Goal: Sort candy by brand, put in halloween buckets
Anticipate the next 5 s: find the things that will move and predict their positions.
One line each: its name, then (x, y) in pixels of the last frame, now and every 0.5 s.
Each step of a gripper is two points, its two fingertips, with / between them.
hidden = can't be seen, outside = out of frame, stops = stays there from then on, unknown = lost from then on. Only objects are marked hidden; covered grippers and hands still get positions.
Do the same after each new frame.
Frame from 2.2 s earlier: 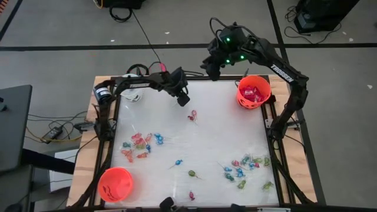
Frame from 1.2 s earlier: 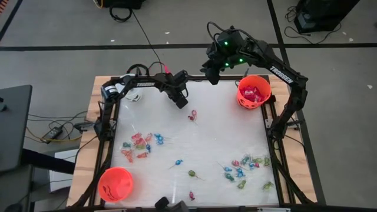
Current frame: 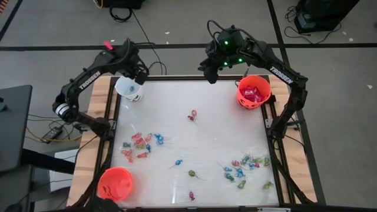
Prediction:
pink lollipop: (194, 115) (194, 115) (194, 115) (194, 115) (194, 115) (194, 115) (194, 115) (194, 114) (191, 113) (186, 106) (181, 97)
robot's left gripper: (135, 75)/(135, 75) (135, 80)/(135, 80) (132, 86)/(132, 86) (129, 86)/(134, 88) (126, 74)/(132, 77) (142, 82)/(146, 86) (151, 86)/(154, 91) (155, 91)/(158, 97) (156, 91)/(160, 97) (162, 93)/(165, 98) (173, 94)/(176, 100)
robot's right gripper: (198, 70)/(200, 66) (198, 71)/(200, 67) (198, 71)/(200, 67) (199, 89)/(202, 85) (200, 108)/(203, 105) (200, 113)/(202, 110) (197, 118)/(199, 115) (193, 122)/(196, 119) (194, 119)/(196, 118) (189, 112)/(189, 112) (184, 102)/(184, 102)

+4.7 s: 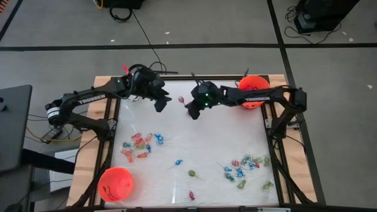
pink lollipop: (182, 101) (179, 97) (176, 95) hidden hidden hidden hidden (135, 88) (135, 88) hidden (134, 88)
dark red lollipop: (190, 113) hidden hidden hidden hidden (191, 112) (191, 111) (188, 108) (182, 101) (177, 97) (172, 93)
robot's left gripper: (169, 94)/(172, 99) (176, 92)/(179, 99) (177, 93)/(179, 98) (168, 85)/(170, 88) (134, 77)/(138, 79) (129, 80)/(132, 81) (127, 80)/(135, 83) (128, 76)/(136, 79) (142, 80)/(148, 84) (147, 73)/(152, 78) (159, 81)/(160, 88)
robot's right gripper: (185, 108)/(186, 107) (182, 102)/(182, 102) (180, 103)/(180, 103) (182, 104)/(184, 101) (188, 113)/(190, 109) (195, 118)/(197, 113) (197, 115)/(197, 115) (194, 113)/(194, 113) (185, 105)/(185, 105) (182, 104)/(182, 104) (176, 98)/(176, 98)

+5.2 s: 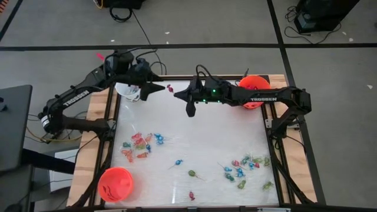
dark red lollipop: (171, 90) (170, 87) (169, 85) hidden hidden hidden hidden hidden hidden hidden (135, 88)
robot's left gripper: (164, 80)/(165, 88) (169, 81)/(170, 91) (173, 84)/(173, 89) (172, 83)/(172, 85) (131, 72)/(134, 73) (129, 80)/(132, 81) (130, 86)/(133, 87) (128, 84)/(134, 87) (130, 68)/(136, 71) (149, 91)/(152, 97) (148, 120)/(150, 127)
robot's right gripper: (174, 95)/(174, 95) (173, 91)/(173, 91) (173, 91)/(173, 91) (173, 92)/(173, 91) (180, 102)/(182, 98) (180, 102)/(181, 98) (180, 103)/(181, 99) (181, 104)/(182, 100) (185, 107)/(187, 103) (194, 132)/(195, 127) (175, 145)/(176, 140)

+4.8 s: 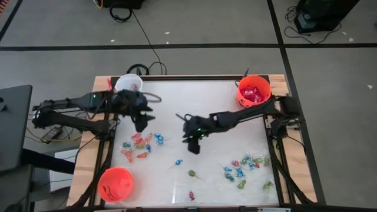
blue lollipop: (161, 143) (161, 143) (159, 141) (152, 135) (151, 134) (151, 134) hidden hidden hidden (134, 90) hidden
robot's left gripper: (152, 111)/(155, 118) (143, 128)/(144, 135) (148, 133)/(147, 141) (150, 133)/(149, 141) (153, 131)/(153, 138) (152, 132)/(152, 136) (145, 111)/(147, 114) (129, 88)/(132, 89) (132, 85)/(135, 85) (133, 82)/(139, 83) (133, 86)/(138, 90)
robot's right gripper: (183, 142)/(183, 137) (167, 146)/(168, 141) (168, 144)/(168, 143) (159, 137)/(159, 136) (157, 136)/(157, 135) (157, 136)/(157, 136) (164, 132)/(165, 129) (168, 128)/(170, 124) (169, 124)/(171, 119) (170, 127)/(170, 122) (165, 135)/(165, 130)

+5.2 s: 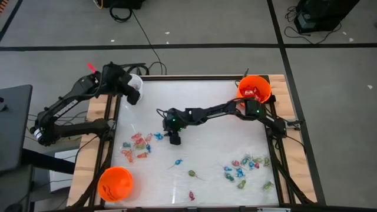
blue lollipop: (161, 138) (159, 133) (155, 127) (153, 122) (151, 123) hidden hidden hidden hidden hidden hidden
robot's left gripper: (134, 89)/(139, 93) (139, 106)/(143, 111) (146, 117)/(149, 122) (153, 119)/(153, 125) (153, 121)/(153, 127) (153, 122)/(153, 127) (151, 115)/(152, 117) (132, 87)/(135, 88) (130, 87)/(134, 88) (130, 87)/(137, 89) (128, 84)/(135, 85)
robot's right gripper: (165, 136)/(164, 131) (165, 133)/(165, 133) (162, 129)/(162, 129) (161, 124)/(161, 124) (160, 126)/(160, 126) (158, 125)/(158, 125) (159, 123)/(160, 120) (163, 121)/(165, 116) (164, 120)/(166, 115) stops

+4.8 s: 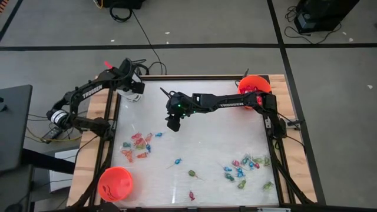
robot's left gripper: (129, 87)/(136, 89) (127, 82)/(134, 84) (125, 81)/(133, 84) (135, 82)/(141, 87) (138, 89)/(143, 95) (144, 108)/(147, 115) (151, 118)/(152, 124) (154, 115)/(155, 121) (153, 117)/(154, 121) (153, 116)/(154, 118) (140, 91)/(142, 93)
robot's right gripper: (166, 120)/(168, 114) (166, 120)/(168, 114) (166, 120)/(169, 114) (167, 131)/(168, 125) (166, 136)/(166, 131) (165, 131)/(165, 131) (160, 121)/(160, 121) (159, 121)/(159, 121) (158, 120)/(158, 120) (157, 119)/(157, 118) (164, 117)/(166, 113)

